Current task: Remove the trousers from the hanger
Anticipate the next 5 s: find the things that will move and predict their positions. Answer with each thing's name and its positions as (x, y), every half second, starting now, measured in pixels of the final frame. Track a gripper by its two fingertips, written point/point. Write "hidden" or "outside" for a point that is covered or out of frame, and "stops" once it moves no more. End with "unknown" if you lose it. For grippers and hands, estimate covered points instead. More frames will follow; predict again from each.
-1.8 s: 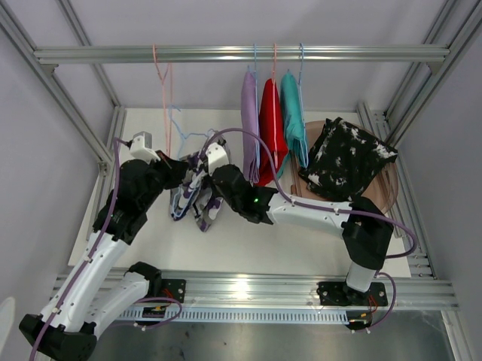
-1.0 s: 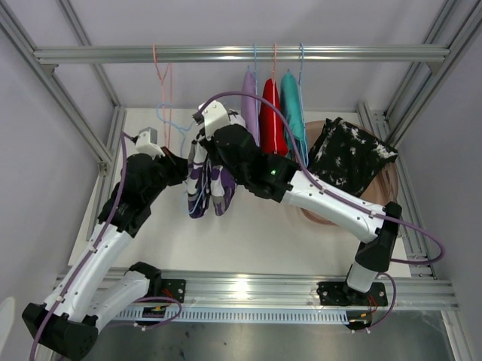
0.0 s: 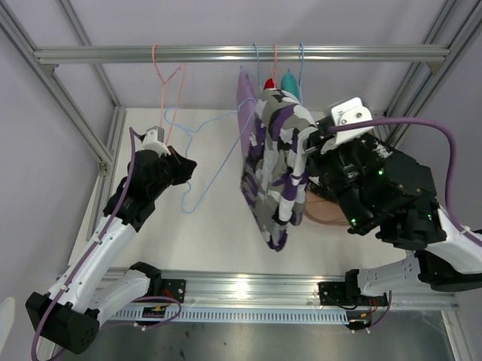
purple camouflage trousers: (276, 163) (305, 176) (334, 189) (327, 196) (333, 204) (344, 207) (345, 206) (342, 206) (342, 192) (340, 185) (345, 188)
light blue wire hanger: (209, 146) (209, 146) (210, 145) (212, 145) (214, 146) (215, 146) stops
robot's left gripper: (195, 163)/(195, 163) (196, 163)/(196, 163) (197, 164)/(197, 164) (199, 165)/(199, 165) (202, 166)/(202, 166) (203, 167)/(203, 167) (205, 167)/(205, 167) stops
robot's right gripper: (304, 121)/(307, 120) (347, 140)/(350, 139) (381, 157)/(383, 157) (363, 173)/(365, 173) (377, 175)/(379, 176) (397, 177)/(399, 177) (393, 170)/(395, 171) (382, 163)/(384, 164) (378, 150)/(379, 150) (374, 125)/(376, 126) (376, 144)/(378, 145)

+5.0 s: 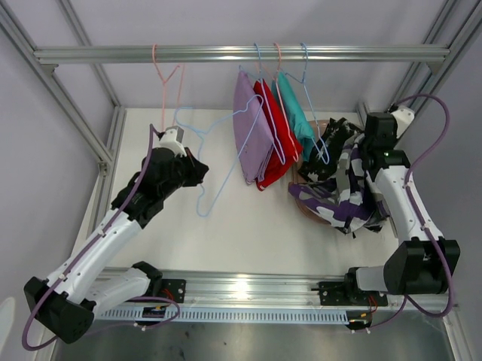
purple camouflage trousers: (345, 188) (343, 182) (343, 179) (346, 179) (346, 179) (346, 179) (348, 177) (349, 175) stops
light blue wire hanger: (218, 145) (219, 144) (220, 144) (221, 144) (221, 144) (221, 144) (222, 144) (222, 144) (222, 144) (214, 143) (191, 139)
robot's left gripper: (207, 167)/(207, 167) (208, 168)/(208, 168) (208, 168)/(208, 168) (210, 168)/(210, 168) (211, 169)/(211, 169) (211, 169)/(211, 169) (211, 169)/(211, 169) (211, 169)/(211, 169) (212, 170)/(212, 170) (203, 169)/(203, 169) (177, 170)/(177, 170)
robot's right gripper: (373, 145)/(374, 146) (342, 148)/(343, 149) (324, 139)/(342, 148) (354, 109)/(379, 122) (342, 156)/(365, 165) (338, 181)/(352, 186) (324, 178)/(339, 186) (319, 177)/(335, 185) (335, 141)/(356, 150) (330, 167)/(352, 175) (326, 171)/(347, 179)

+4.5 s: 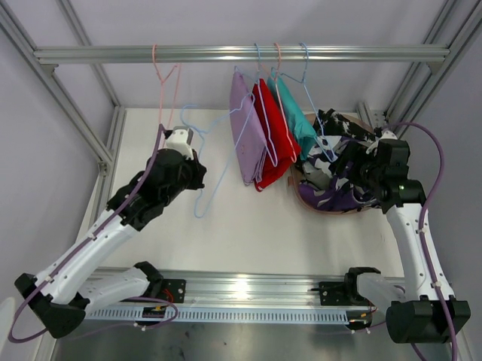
light blue wire hanger: (215, 144) (192, 139) (182, 121) (178, 101) (180, 92) (185, 87) (178, 96) (173, 99) stops
robot's left gripper: (205, 169)/(205, 169) (178, 171)/(178, 171) (174, 147)/(174, 147) (169, 117)/(169, 117) (173, 110)/(173, 110) (178, 106)/(178, 106) (175, 114)/(175, 114) (169, 115)/(170, 115) (160, 120)/(168, 120) (179, 121)/(191, 122) (244, 125)/(257, 128)
robot's right gripper: (331, 167)/(352, 175) (327, 171)/(347, 178) (325, 174)/(346, 181) stops

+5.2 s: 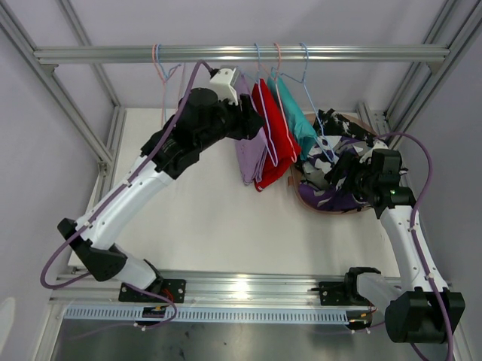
lilac trousers: (248, 129) (248, 129) (247, 129) (246, 128) (248, 127) (250, 126) (245, 127) (239, 130) (235, 139) (234, 149) (221, 163)
light blue wire hanger: (258, 102) (258, 102) (257, 102) (253, 103) (257, 103) (259, 103) (250, 104) (241, 101) (236, 101) (229, 112) (206, 132)
robot's left gripper: (251, 117)/(265, 120) (258, 114)/(273, 117) (258, 110)/(268, 111) (260, 115)/(265, 115) (267, 113)/(270, 112) (269, 112)/(269, 112) (257, 111)/(257, 111) (248, 103)/(248, 103) (237, 101)/(237, 101) (228, 108)/(228, 108) (204, 131)/(204, 131)
robot's right gripper: (326, 176)/(347, 184) (322, 178)/(343, 185) stops

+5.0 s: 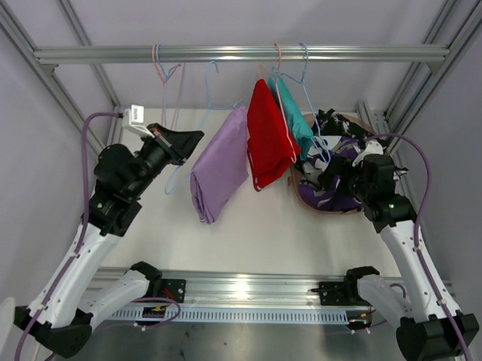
lilac trousers: (220, 164) (201, 165) (199, 173) (195, 178) (192, 180) (190, 180) (192, 181) (193, 181) (197, 182) (202, 182) (219, 177)
light blue wire hanger: (205, 133) (186, 135) (189, 144) (190, 150) (191, 151) (188, 152) (192, 154) (194, 154) (195, 154) (197, 154) (205, 147)
robot's left gripper: (201, 131)/(201, 131) (187, 133)/(187, 133) (190, 139)/(190, 139) (194, 144)/(194, 144) (195, 145)/(195, 145) (192, 146)/(192, 146) (196, 148)/(196, 148) stops
robot's right gripper: (319, 177)/(344, 182) (294, 178)/(320, 170) (232, 193)/(257, 175) (205, 196)/(227, 178) (194, 201)/(213, 183) (191, 193)/(211, 178) (198, 184)/(218, 173) (199, 180)/(212, 173) (200, 171)/(209, 166) (204, 164)/(204, 164) (216, 144)/(216, 144)

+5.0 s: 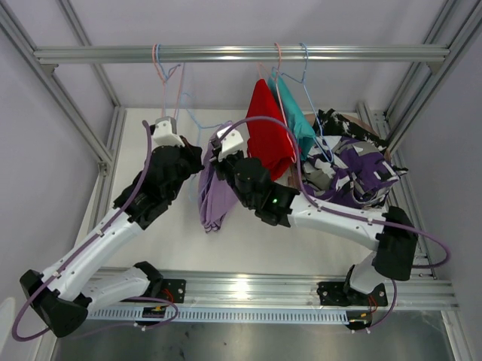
lilac trousers: (218, 179) (230, 150) (252, 142) (305, 139) (399, 148) (396, 176) (360, 182) (344, 170) (340, 163) (336, 160) (333, 162)
light blue wire hanger: (205, 147) (206, 150) (210, 157) (213, 160) (216, 161) (220, 163) stops
robot's left gripper: (199, 148)/(199, 148) (202, 152)/(202, 152) (207, 156)/(207, 156) (209, 157)/(209, 157) (211, 158)/(211, 158) (217, 160)/(217, 160) stops
robot's right gripper: (215, 147)/(215, 147) (235, 108)/(235, 108) (249, 81)/(249, 81) (343, 81)/(343, 81) (447, 87)/(447, 87) (428, 130)/(428, 130) (411, 134)/(411, 134) (386, 123)/(386, 123) (360, 103)/(388, 115) (366, 89)/(394, 104) (335, 141)/(359, 153)

